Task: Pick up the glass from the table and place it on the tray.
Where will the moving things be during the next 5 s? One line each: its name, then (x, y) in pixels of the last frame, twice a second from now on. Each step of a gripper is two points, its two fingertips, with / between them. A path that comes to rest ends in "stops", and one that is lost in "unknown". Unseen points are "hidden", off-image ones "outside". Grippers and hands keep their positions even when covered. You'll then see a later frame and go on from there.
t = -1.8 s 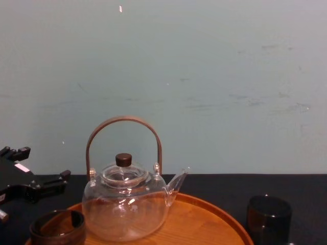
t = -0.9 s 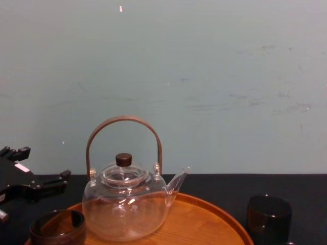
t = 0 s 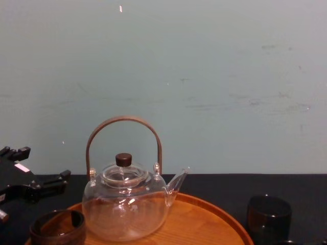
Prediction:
dark tinted glass: (288, 243) (289, 242) (292, 238) (288, 229) (267, 223) (231, 228) (204, 232) (194, 236) (190, 239) stops
right gripper: outside outside outside (283, 238)/(301, 218) (260, 232)/(279, 202) (225, 240)/(242, 209) (199, 244)/(215, 219) (190, 244)/(205, 231) (187, 244)/(202, 239) (186, 244)/(202, 242) (186, 244)/(203, 242)

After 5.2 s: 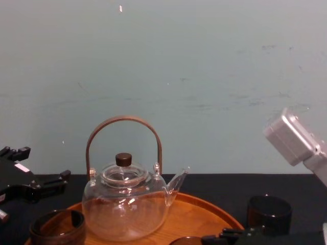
right gripper: (185, 244)/(204, 242) (190, 244)/(209, 241) (215, 244)/(233, 237) (255, 244)/(276, 224) (296, 236)/(319, 210) (297, 225)/(324, 208) (286, 222)/(314, 205) (278, 218)/(308, 203) (266, 221)/(296, 204) (258, 220)/(287, 205) (253, 221)/(281, 205)

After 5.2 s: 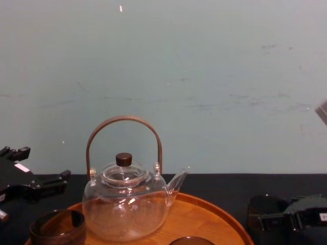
dark tinted glass: (269, 222) (270, 219) (264, 213) (248, 202) (232, 192) (213, 198) (207, 210) (205, 219) (206, 222) stops
right gripper: (250, 221)/(279, 205) (253, 218)/(280, 203) (248, 212)/(273, 197) (232, 201)/(257, 185) (216, 191)/(240, 173) (199, 199)/(222, 179) (192, 212)/(216, 191) (190, 221)/(214, 200) (190, 224)/(216, 201) (198, 223)/(224, 199) (221, 220)/(244, 196)

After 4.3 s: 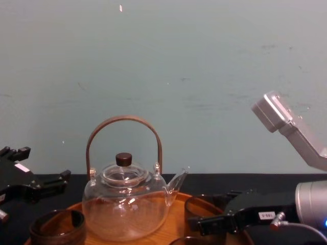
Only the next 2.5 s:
right gripper: (189, 224)/(216, 200) (212, 221)/(236, 197) (235, 218)/(257, 194) (256, 213)/(277, 190) (272, 200)/(299, 182) (287, 187)/(321, 174)

